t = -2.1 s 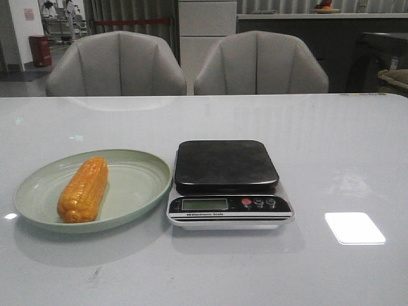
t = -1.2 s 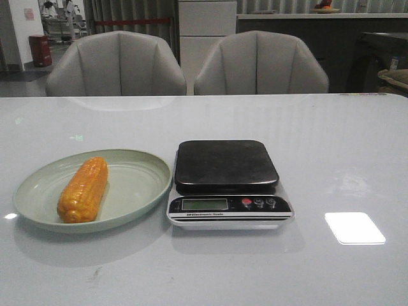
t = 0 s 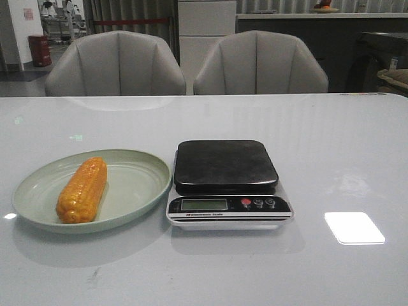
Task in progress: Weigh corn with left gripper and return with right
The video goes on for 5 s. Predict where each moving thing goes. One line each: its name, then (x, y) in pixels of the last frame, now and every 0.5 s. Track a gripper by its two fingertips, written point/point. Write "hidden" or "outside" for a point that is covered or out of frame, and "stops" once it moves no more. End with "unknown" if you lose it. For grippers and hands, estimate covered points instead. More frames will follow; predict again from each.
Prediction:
orange corn cob: (83, 190) (83, 190) (83, 190) (83, 190) (94, 174) (148, 147) (218, 138) (233, 155) stops
robot's left gripper: outside outside outside (60, 178)/(100, 181) (81, 219)/(110, 222) (153, 143)/(174, 144) (225, 160)/(249, 161) (225, 177)/(266, 179) (212, 131)/(255, 131) (126, 65)/(172, 65) outside

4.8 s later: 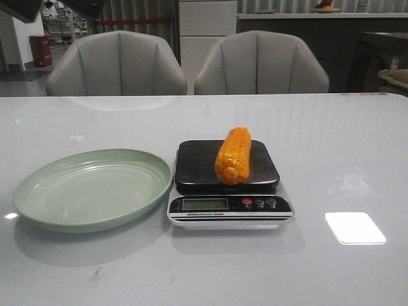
orange corn cob: (233, 156) (233, 156) (233, 156) (233, 156) (233, 156) (233, 156) (233, 156) (233, 156) (233, 156) (232, 155) (214, 144)
robot's left gripper: (45, 31)/(90, 29) outside stops
robot's right gripper: outside outside outside outside outside outside outside (262, 81)/(320, 91) (210, 116)/(262, 121) (207, 174)/(256, 178) (189, 164)/(226, 167)

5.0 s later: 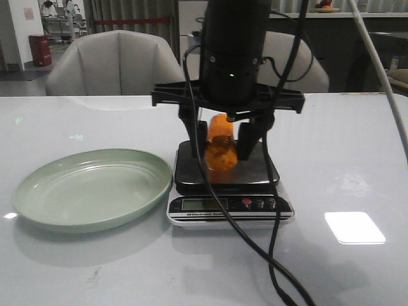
orange corn cob: (221, 142) (132, 167) (95, 179) (91, 184) (87, 189) stops
robot's right gripper: (198, 167)/(234, 171) (84, 175)/(125, 182) (61, 198)/(110, 206) (80, 160)/(135, 165) (146, 83)/(203, 84) (291, 59)/(350, 62) outside outside outside outside outside

